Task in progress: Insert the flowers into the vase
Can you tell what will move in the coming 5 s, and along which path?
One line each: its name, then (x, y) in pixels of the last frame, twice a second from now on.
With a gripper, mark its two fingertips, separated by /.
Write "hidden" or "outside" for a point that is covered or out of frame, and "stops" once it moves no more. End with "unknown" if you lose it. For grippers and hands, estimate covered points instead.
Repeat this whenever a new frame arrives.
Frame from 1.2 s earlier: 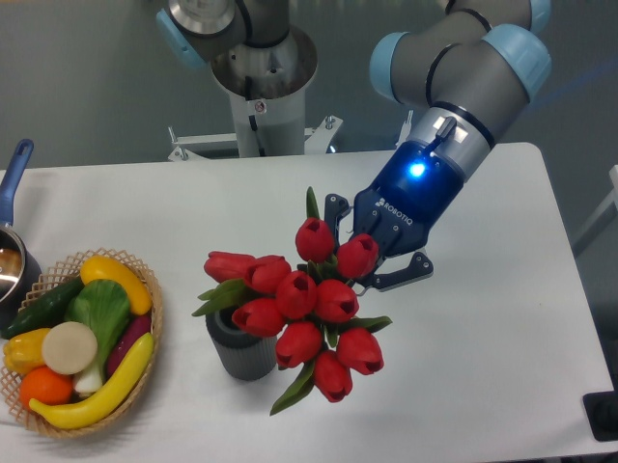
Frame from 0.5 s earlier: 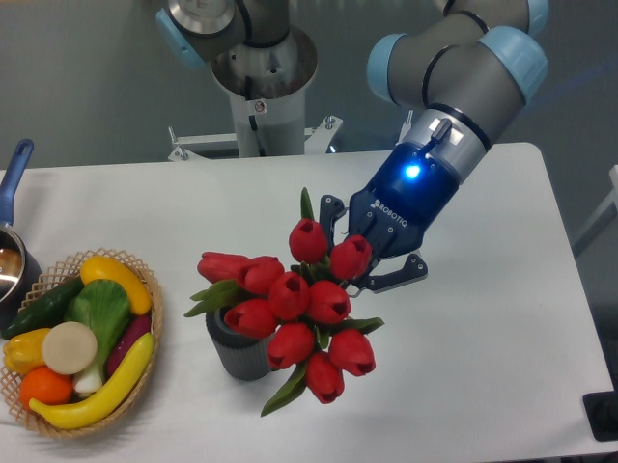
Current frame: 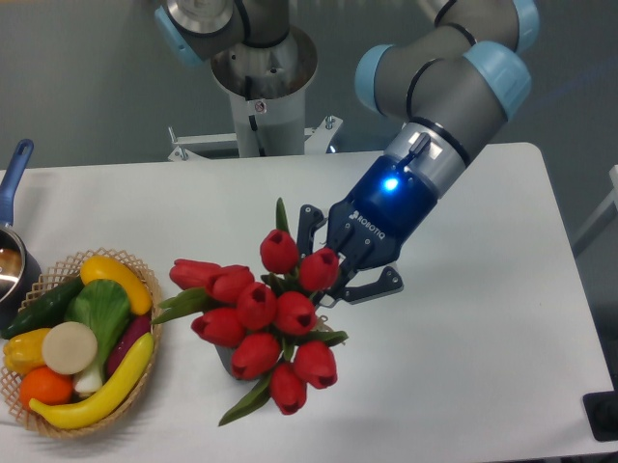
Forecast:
red tulip bouquet: (264, 313) (241, 302) (229, 267) (221, 268) (216, 273) (213, 280) (213, 288) (213, 294) (211, 308) stops
gripper: (302, 319)/(290, 308) (275, 318)/(265, 306) (246, 282)/(237, 270) (236, 284)/(227, 273) (235, 292)/(227, 281) (232, 297)/(224, 287) (233, 305)/(226, 295) (234, 310)/(227, 300) (240, 317)/(226, 297) (252, 322)/(226, 287) (283, 321)/(245, 276)

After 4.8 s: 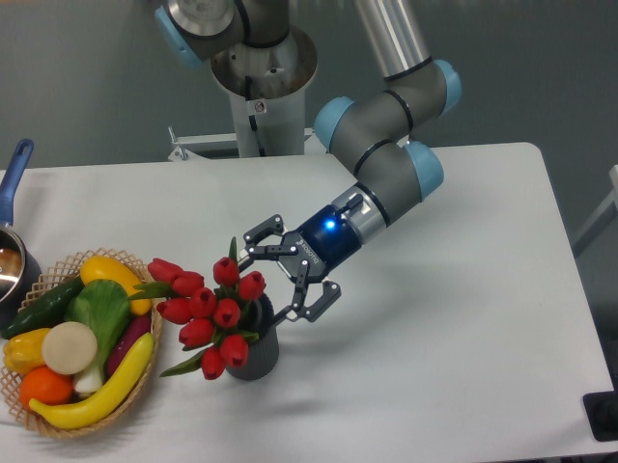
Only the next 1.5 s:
gripper: (269, 324)/(232, 276) (317, 309)/(275, 268) (425, 290)/(367, 258) (490, 267)/(429, 242)

